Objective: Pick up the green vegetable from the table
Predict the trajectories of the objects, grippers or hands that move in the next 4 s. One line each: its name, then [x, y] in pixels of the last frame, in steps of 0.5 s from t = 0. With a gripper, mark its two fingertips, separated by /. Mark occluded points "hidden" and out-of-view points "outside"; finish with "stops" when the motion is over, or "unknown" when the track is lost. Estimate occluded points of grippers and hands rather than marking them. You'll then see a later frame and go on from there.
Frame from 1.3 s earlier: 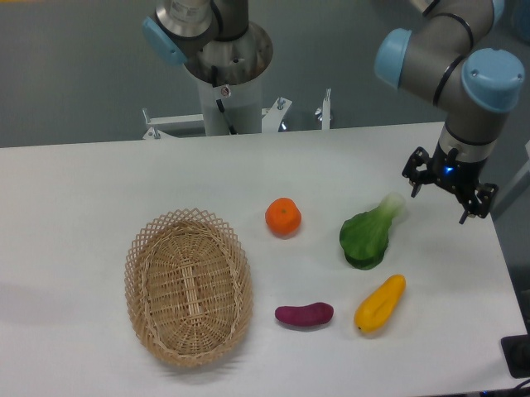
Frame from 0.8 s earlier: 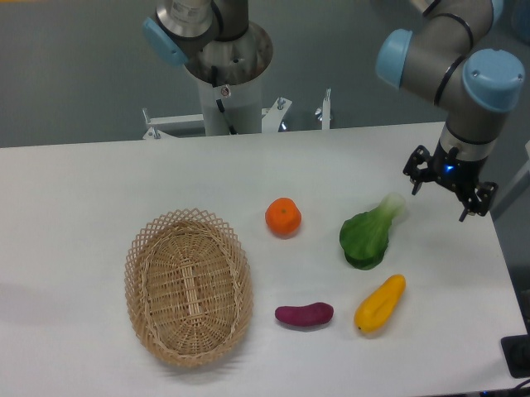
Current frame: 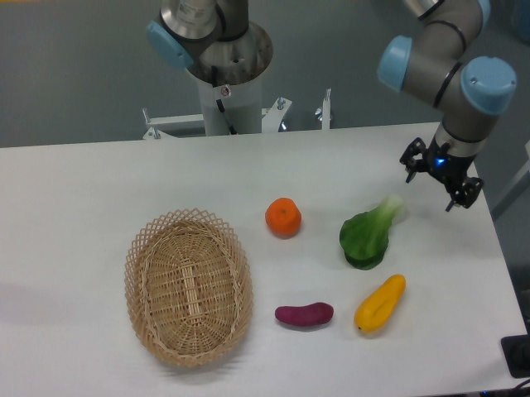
green bok choy: [369, 234] [369, 234] [369, 234] [369, 234] [372, 236] [383, 240] [374, 265] [352, 300] [340, 319]
gripper: [447, 206]/[411, 180] [423, 206]/[390, 181] [414, 207]/[384, 181] [406, 213]/[378, 190] [402, 209]/[386, 197] [417, 208]/[402, 197] [414, 232]/[394, 222] [376, 273]/[351, 265] [362, 276]/[337, 268]

